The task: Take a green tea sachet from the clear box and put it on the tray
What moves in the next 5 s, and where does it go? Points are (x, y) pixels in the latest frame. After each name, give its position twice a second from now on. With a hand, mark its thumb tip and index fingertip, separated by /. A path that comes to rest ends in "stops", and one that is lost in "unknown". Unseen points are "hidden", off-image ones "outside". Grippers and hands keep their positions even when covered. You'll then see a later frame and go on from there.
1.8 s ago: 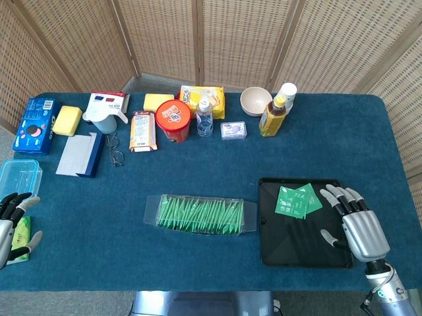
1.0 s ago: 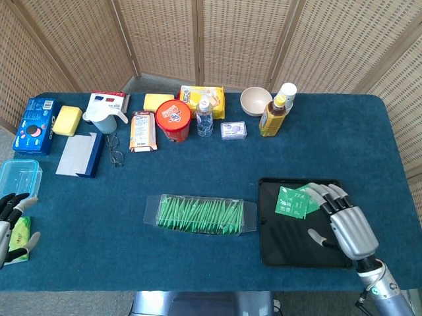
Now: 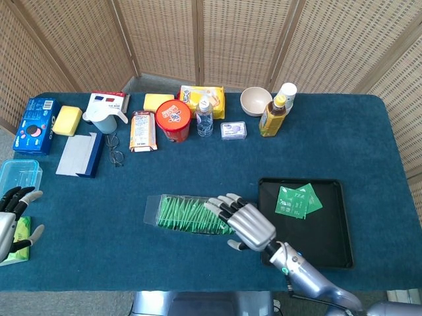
clear plastic tea box: (200, 215) (200, 214) (200, 213) (200, 213) (200, 212) (200, 209) (200, 207) (200, 203) (201, 199) stops
left robot hand: (43, 226)/(42, 192) (42, 227)/(41, 193) (41, 228)/(40, 195) (39, 229)/(37, 195) (37, 228)/(35, 195) (37, 228)/(35, 194) (38, 228)/(36, 194) (37, 228)/(35, 195) (34, 229)/(32, 196) (35, 229)/(33, 196) (41, 228)/(40, 194)
right robot hand: (229, 242)/(204, 204) (219, 229)/(197, 196) (213, 218)/(193, 190) (211, 208)/(193, 185) (210, 197)/(197, 181) (208, 185)/(202, 177) (206, 179)/(205, 173) (210, 176)/(201, 164) (210, 172)/(196, 156) (208, 180)/(192, 160) (208, 197)/(191, 177)

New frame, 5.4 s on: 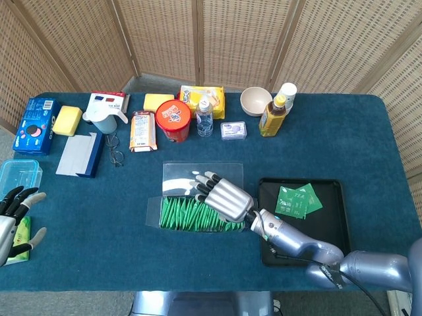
left robot hand: (45, 228)/(45, 194) (46, 229)/(46, 195) (44, 229)/(44, 196) (41, 230)/(41, 196) stops
right robot hand: (210, 207)/(196, 198) (211, 212)/(198, 207) (209, 213)/(196, 210) (205, 212)/(191, 211) (204, 209)/(189, 207) (204, 209)/(187, 207) (203, 210)/(188, 208) (202, 210)/(189, 209) (205, 209)/(193, 207) (208, 208)/(197, 206) (210, 207)/(199, 206)

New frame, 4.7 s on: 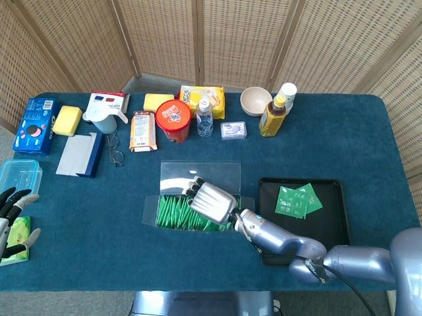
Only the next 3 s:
green tea sachet: (210, 217) (210, 217) (215, 214) (239, 195) (276, 195) (285, 204) (280, 211)
left robot hand: (40, 229)/(38, 196) (38, 229)/(38, 196) (40, 229)/(39, 196) (42, 230)/(41, 196) (41, 232)/(39, 198) (39, 234)/(37, 200) (39, 241)/(38, 206)
right robot hand: (210, 207)/(198, 206) (210, 207)/(199, 206) (217, 200)/(207, 193) (242, 188)/(233, 181) (280, 188)/(275, 182) (304, 190)/(293, 171) (322, 196)/(313, 166)

